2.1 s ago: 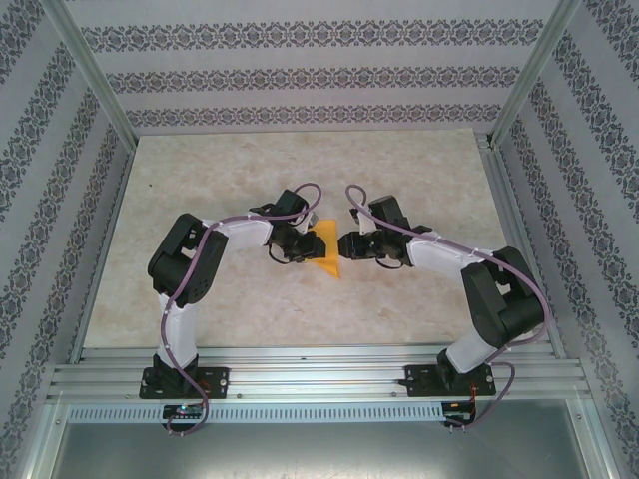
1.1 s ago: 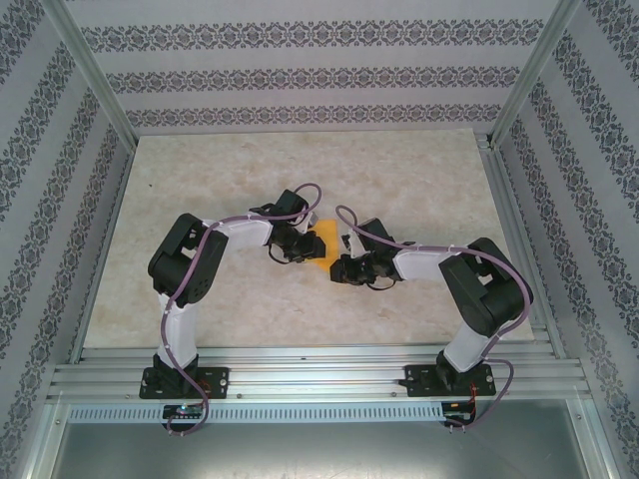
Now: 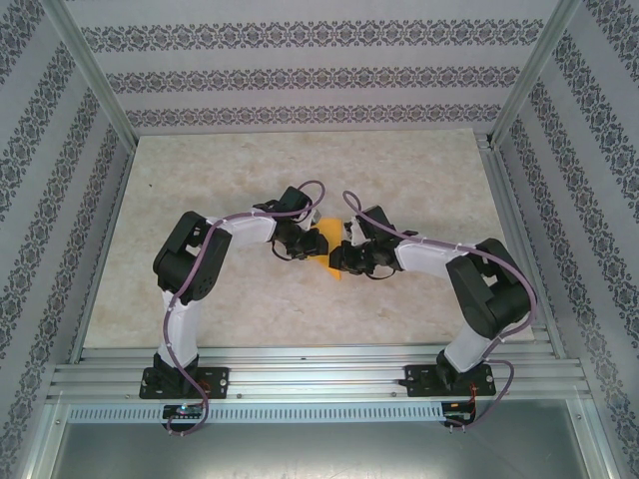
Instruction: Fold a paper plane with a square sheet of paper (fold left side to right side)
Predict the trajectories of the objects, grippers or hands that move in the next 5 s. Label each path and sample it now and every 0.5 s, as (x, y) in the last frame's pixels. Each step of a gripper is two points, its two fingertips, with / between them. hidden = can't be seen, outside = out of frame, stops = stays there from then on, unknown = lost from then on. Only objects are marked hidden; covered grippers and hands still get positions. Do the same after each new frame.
robot's left gripper: (320, 257)/(326, 255) (320, 257)/(326, 255) (319, 252)/(325, 250) (327, 265)/(331, 264) (327, 265)/(331, 264) (325, 263)/(329, 262) (308, 242)/(313, 241) (283, 232)/(291, 229) (280, 243)/(292, 238) (297, 252)/(309, 246) (308, 250)/(321, 245)
robot's right gripper: (328, 266)/(333, 267) (329, 275)/(334, 276) (334, 277)/(334, 277) (334, 277)/(334, 277) (334, 277)/(334, 277) (334, 277)/(334, 277) (333, 276)/(333, 276) (334, 277)/(337, 278) (329, 246)/(335, 247) (333, 250)/(341, 251) (339, 253)/(345, 253)

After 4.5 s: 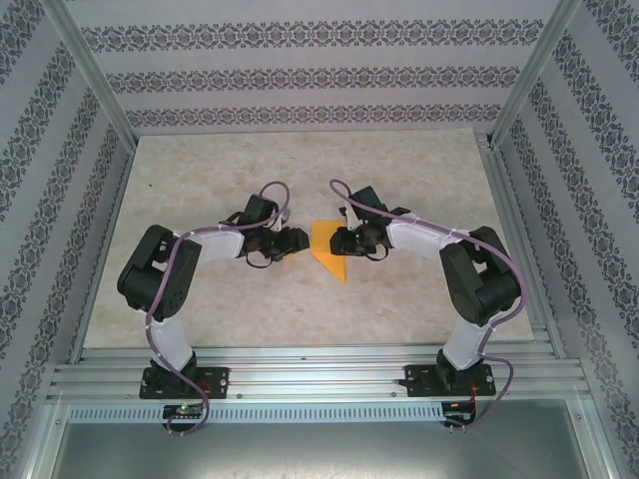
robot's left gripper: (297, 252)/(309, 246) (308, 250)/(321, 245) (311, 253)/(322, 248) (321, 247)/(323, 246) (322, 247)/(324, 246) (322, 247)/(324, 246) (311, 244)/(322, 240) (294, 219)/(308, 213) (321, 251)/(328, 248) (326, 247)/(333, 244) (327, 250)/(333, 247)
robot's right gripper: (333, 250)/(341, 250) (339, 253)/(345, 253) (342, 255)/(345, 255) (343, 250)/(352, 248) (331, 273)/(342, 268) (334, 274)/(342, 270) (334, 270)/(337, 269) (339, 271)/(342, 271) (340, 271)/(343, 270) (340, 269)/(348, 269) (338, 248)/(347, 249)

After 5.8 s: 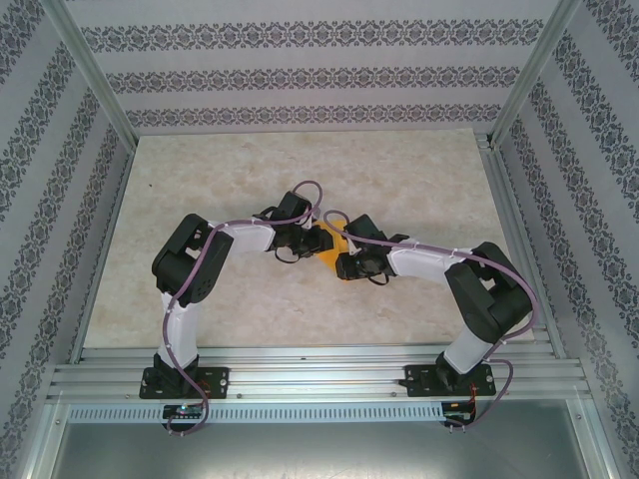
robot's right gripper: (340, 271)/(348, 270) (341, 271)/(343, 270) (337, 269)/(341, 268) (337, 270)/(337, 270) (335, 269)/(335, 269) (335, 273)/(340, 273) (336, 277)/(337, 277) (332, 268)/(342, 268) (328, 240)/(341, 241) (329, 243)/(340, 244) (327, 251)/(339, 251)

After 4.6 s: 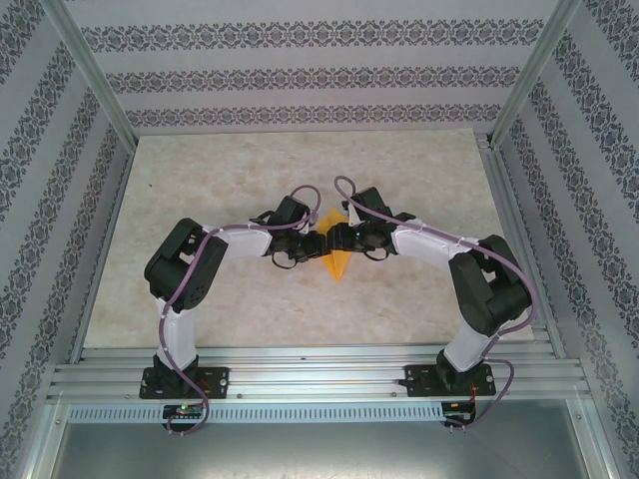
robot's right gripper: (329, 242)/(341, 243) (326, 252)/(339, 252) (331, 261)/(342, 260) (330, 269)/(342, 267) (334, 267)/(339, 266) (334, 266)/(335, 266) (332, 266)/(334, 266) (331, 266)/(333, 266) (328, 267)/(332, 267) (337, 251)/(346, 252) (335, 258)/(345, 260)

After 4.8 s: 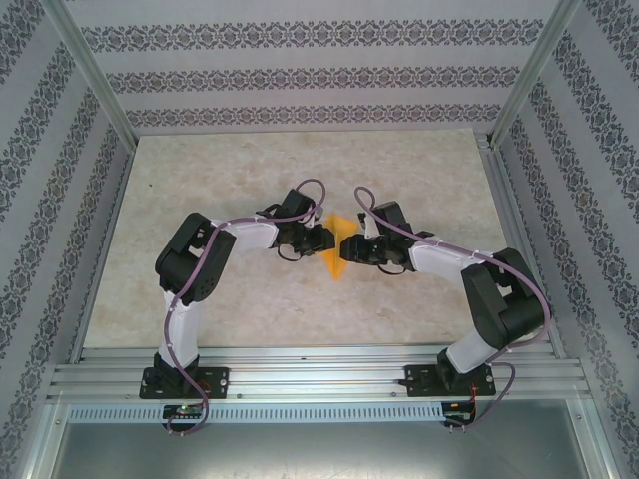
robot's right gripper: (340, 253)/(349, 255) (331, 265)/(342, 266) (332, 267)/(338, 268) (335, 266)/(337, 266) (334, 265)/(336, 266) (336, 262)/(343, 264) (347, 241)/(355, 246) (348, 240)/(351, 242) (348, 245)/(348, 245) stops

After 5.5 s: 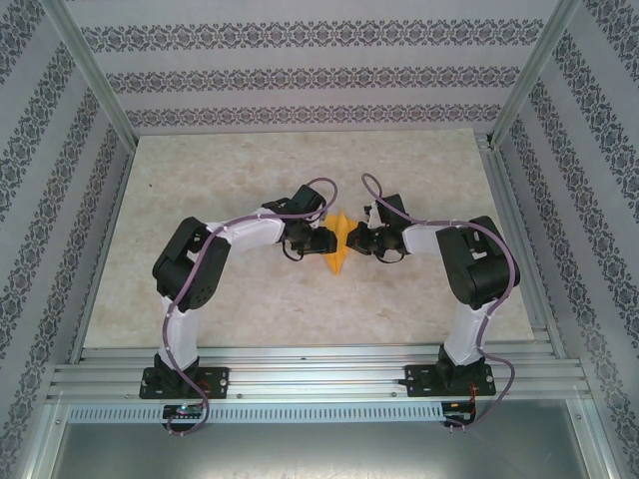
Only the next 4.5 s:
robot's left gripper: (318, 252)/(332, 250) (331, 259)/(343, 259) (339, 258)/(347, 257) (338, 264)/(346, 263) (336, 265)/(343, 265) stops
robot's right gripper: (346, 245)/(346, 245) (346, 245)/(346, 245) (345, 245)/(346, 245) (345, 245)/(346, 245) (344, 242)/(348, 245) (346, 244)/(346, 244) (347, 245)/(347, 245) (361, 231)/(364, 232) (343, 243)/(345, 244) (342, 245)/(343, 245)

